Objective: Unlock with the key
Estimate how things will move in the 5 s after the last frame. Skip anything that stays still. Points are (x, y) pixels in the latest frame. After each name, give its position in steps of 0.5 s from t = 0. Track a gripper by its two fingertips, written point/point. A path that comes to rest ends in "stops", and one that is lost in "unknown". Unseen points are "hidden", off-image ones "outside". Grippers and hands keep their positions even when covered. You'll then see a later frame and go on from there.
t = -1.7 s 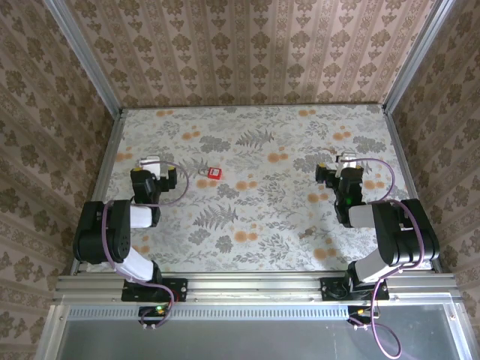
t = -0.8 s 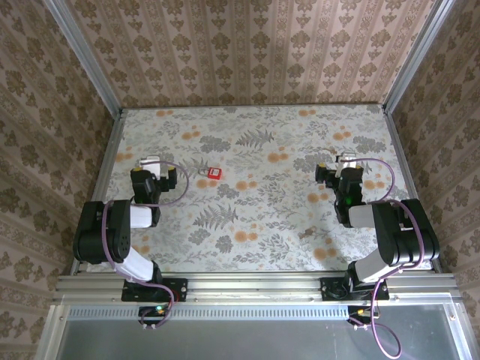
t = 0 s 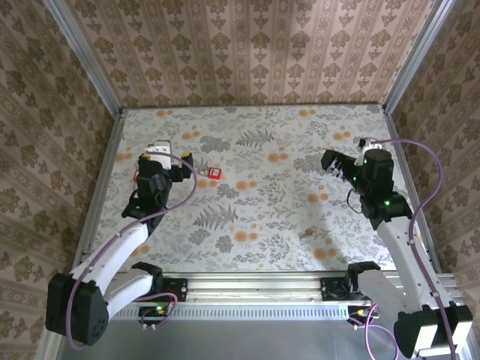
small metal key: (307, 233) (307, 233) (307, 233) (306, 232) hidden hidden (293, 200) (285, 204) (284, 206) (281, 207) (272, 201)
robot's left gripper: (155, 153)/(184, 153) (180, 179)/(206, 178) (191, 193)/(217, 192) (191, 193)/(217, 193) (191, 195)/(217, 194) (211, 200)/(236, 201) (249, 199)/(266, 191) (269, 198)/(279, 189) (278, 204)/(284, 198) (281, 201)/(281, 201) (275, 190)/(275, 190)
robot's right gripper: (329, 153)/(354, 162) (306, 210)/(329, 216) (310, 231)/(324, 234) (310, 229)/(321, 231) (311, 225)/(315, 226) (309, 225)/(310, 225) (299, 208)/(299, 208) (288, 211)/(288, 211) (285, 211)/(286, 211) (284, 213)/(284, 213) (272, 203)/(285, 206)

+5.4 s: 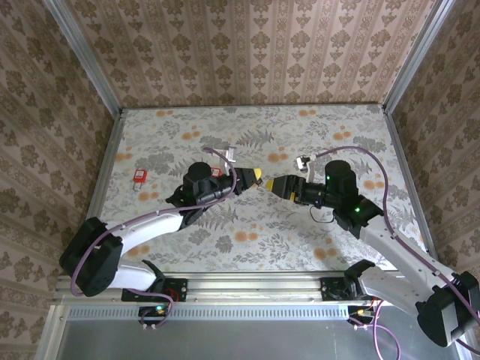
small metal key: (261, 184) (265, 187) (267, 187) (268, 187) (268, 188) (268, 189) (269, 191) (272, 196) (275, 202) (279, 206) (280, 209)
robot's left gripper: (260, 172)/(260, 172) (265, 178)/(265, 178) (269, 178)/(269, 178) (270, 177)/(270, 177) (270, 179)/(270, 179) (270, 178)/(270, 178) (244, 176)/(258, 178) (201, 183)/(224, 177) (201, 181)/(219, 169) (207, 183)/(221, 168) (208, 182)/(221, 168)
robot's right gripper: (267, 185)/(277, 188) (261, 193)/(266, 193) (262, 193)/(265, 192) (263, 193)/(266, 193) (265, 191)/(267, 191) (267, 190)/(267, 190) (271, 193)/(271, 193) (274, 201)/(274, 201) (279, 207)/(279, 207) (282, 212)/(283, 212) (283, 214)/(283, 214)

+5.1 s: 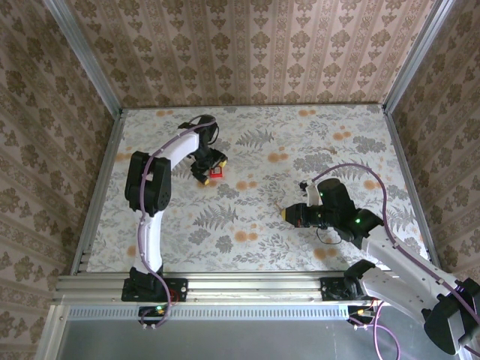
red padlock: (214, 173) (214, 172) (215, 170) (216, 171) (215, 173) (218, 176) (226, 178) (233, 180) (238, 182) stops
small metal key: (281, 209) (281, 209) (281, 209) (281, 209) (281, 210) (276, 207) (267, 202) (257, 196) (251, 193) stops
robot's left gripper: (208, 181)/(221, 168) (209, 179)/(221, 166) (210, 173)/(223, 160) (209, 179)/(222, 168) (211, 179)/(218, 174) (224, 180)/(229, 174) (236, 172)/(238, 165) (237, 174)/(239, 166) (237, 184)/(240, 176) (240, 188)/(243, 181) (240, 188)/(243, 181)
robot's right gripper: (283, 214)/(283, 214) (283, 214)/(283, 214) (283, 214)/(283, 214) (284, 215)/(284, 215) (285, 216)/(285, 216) (280, 216)/(280, 216) (260, 206)/(260, 205) (257, 201)/(258, 201) (254, 200)/(254, 200) stops

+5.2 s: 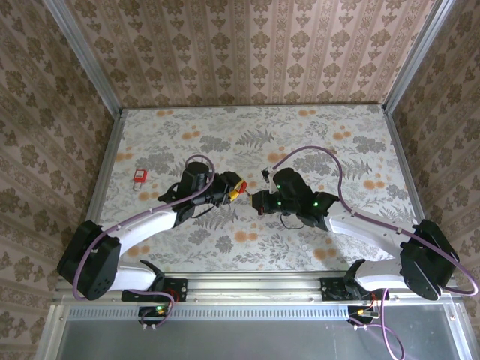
red padlock: (240, 185) (240, 187) (240, 187) (240, 187) (241, 189) (242, 190) (243, 191) (245, 187) (245, 179) (245, 170) (242, 158)
small metal key: (250, 195) (250, 196) (249, 197) (249, 197) (248, 198) (248, 198) (248, 198) (251, 194) (252, 187) (251, 179) (249, 168)
robot's left gripper: (240, 188)/(242, 181) (239, 190)/(242, 183) (239, 190)/(242, 183) (239, 191)/(242, 183) (238, 194)/(242, 187) (239, 194)/(242, 187) (242, 195)/(247, 189) (245, 192)/(249, 186) (246, 184)/(250, 178) (246, 174)/(249, 169) (245, 161)/(248, 159)
robot's right gripper: (252, 200)/(252, 200) (252, 201)/(253, 201) (252, 203)/(252, 203) (252, 203)/(252, 203) (251, 204)/(251, 204) (249, 204)/(249, 204) (250, 203)/(250, 203) (253, 198)/(253, 198) (253, 189)/(254, 189) (253, 181)/(253, 181) (252, 170)/(253, 170)

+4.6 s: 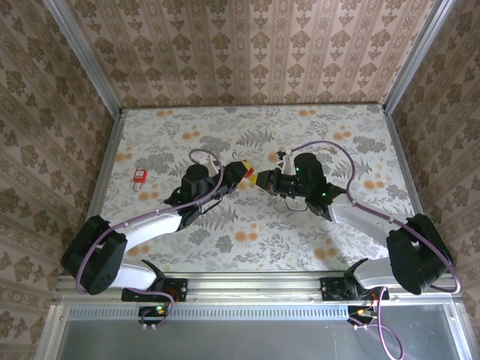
red padlock: (245, 168) (241, 155) (240, 153) (246, 158) (255, 178) (258, 181) (260, 184) (264, 189) (266, 194) (265, 187) (260, 194)
small metal key: (251, 177) (249, 166) (247, 164) (251, 172) hidden hidden hidden hidden hidden (257, 199) (252, 205)
robot's left gripper: (246, 171)/(249, 167) (244, 160)/(247, 157) (242, 157)/(246, 155) (245, 159)/(250, 162) (247, 183)/(255, 188) (249, 187)/(256, 193) (253, 190)/(260, 197) (256, 195)/(262, 201) (257, 198)/(264, 204) (241, 193)/(259, 208) (222, 186)/(243, 195)
robot's right gripper: (253, 179)/(253, 179) (252, 169)/(252, 169) (249, 166)/(250, 167) (270, 162)/(276, 173) (271, 172)/(282, 175) (264, 179)/(271, 179) (263, 177)/(266, 178) (271, 178)/(272, 178) (273, 180)/(274, 181) stops

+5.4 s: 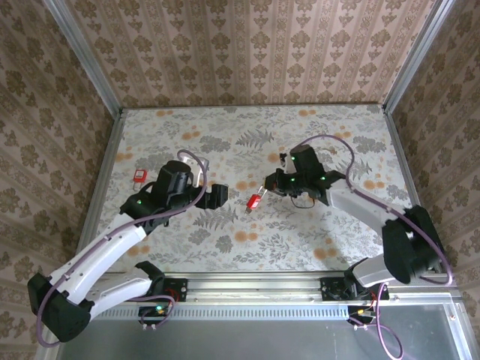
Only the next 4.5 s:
red padlock: (256, 199) (231, 197) (218, 198) (222, 205) hidden hidden (233, 217) hidden hidden hidden
robot's left gripper: (201, 185)/(225, 190) (187, 191)/(213, 195) (185, 200)/(210, 203) (191, 204)/(216, 208) (200, 207)/(224, 213) (215, 217)/(227, 221) (216, 221)/(227, 225) (221, 218)/(227, 221) (225, 218)/(230, 220) (226, 215)/(240, 226)
robot's right gripper: (264, 185)/(264, 186) (228, 179)/(229, 179) (225, 184)/(225, 184) (229, 193)/(229, 193) (234, 199)/(234, 199) (239, 202)/(240, 202) (240, 202)/(240, 202) (240, 201)/(240, 201) (245, 200)/(245, 200) (255, 207)/(255, 207)

